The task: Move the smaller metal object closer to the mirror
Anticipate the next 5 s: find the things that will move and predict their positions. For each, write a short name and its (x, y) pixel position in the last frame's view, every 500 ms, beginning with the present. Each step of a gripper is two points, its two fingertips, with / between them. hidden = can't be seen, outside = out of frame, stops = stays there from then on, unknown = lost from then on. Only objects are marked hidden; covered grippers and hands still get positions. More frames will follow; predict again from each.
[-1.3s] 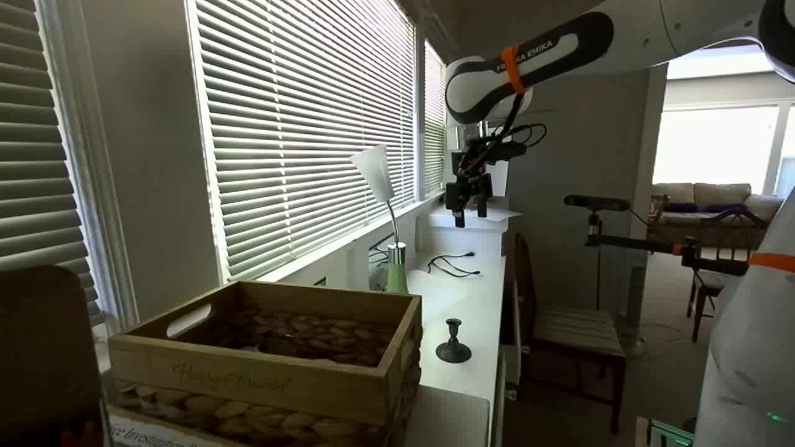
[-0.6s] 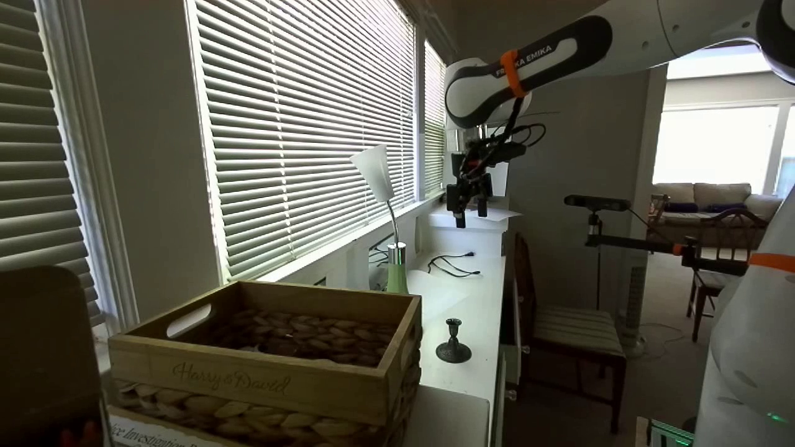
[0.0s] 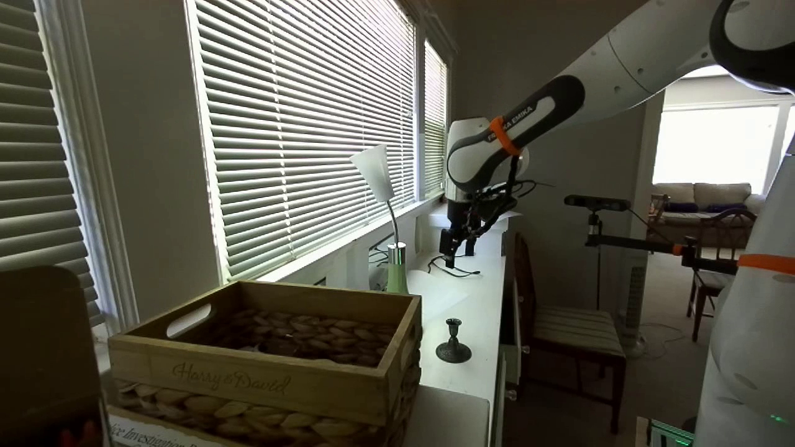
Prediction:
small metal candlestick: (453, 343) (453, 343) (453, 343) (453, 343) (453, 343) (453, 343) (453, 343) (452, 343) (442, 341) (424, 340) hidden
gripper: (469, 255)/(452, 267) (470, 290)/(453, 299) (475, 306)/(459, 314) (475, 305)/(459, 314) (472, 311)/(454, 320) (468, 317)/(449, 326) (462, 322)/(444, 331) (455, 328)/(446, 332) (448, 329)/(440, 333) (425, 324)/(418, 329) (398, 333)/(392, 340)

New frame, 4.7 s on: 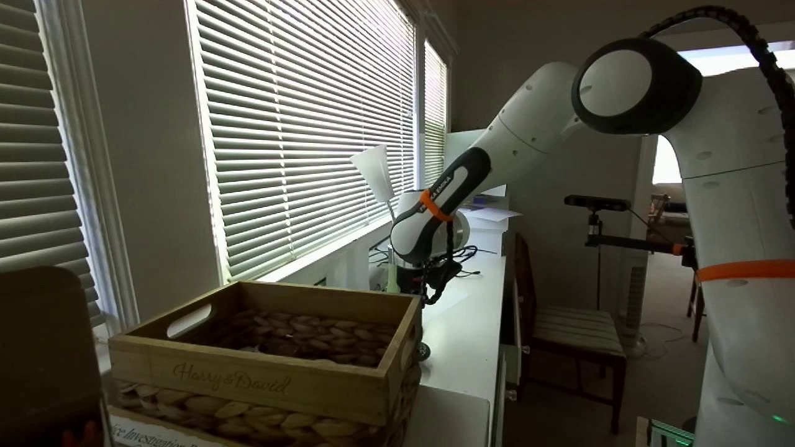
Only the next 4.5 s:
gripper: (412, 327)/(406, 333) (385, 338)/(380, 345) (366, 339)/(361, 346) (359, 340)/(353, 347) (355, 340)/(349, 347) (357, 338)/(348, 348) (358, 332)/(341, 350) (365, 320)/(347, 341) (378, 313)/(357, 334) (398, 287)/(372, 300)

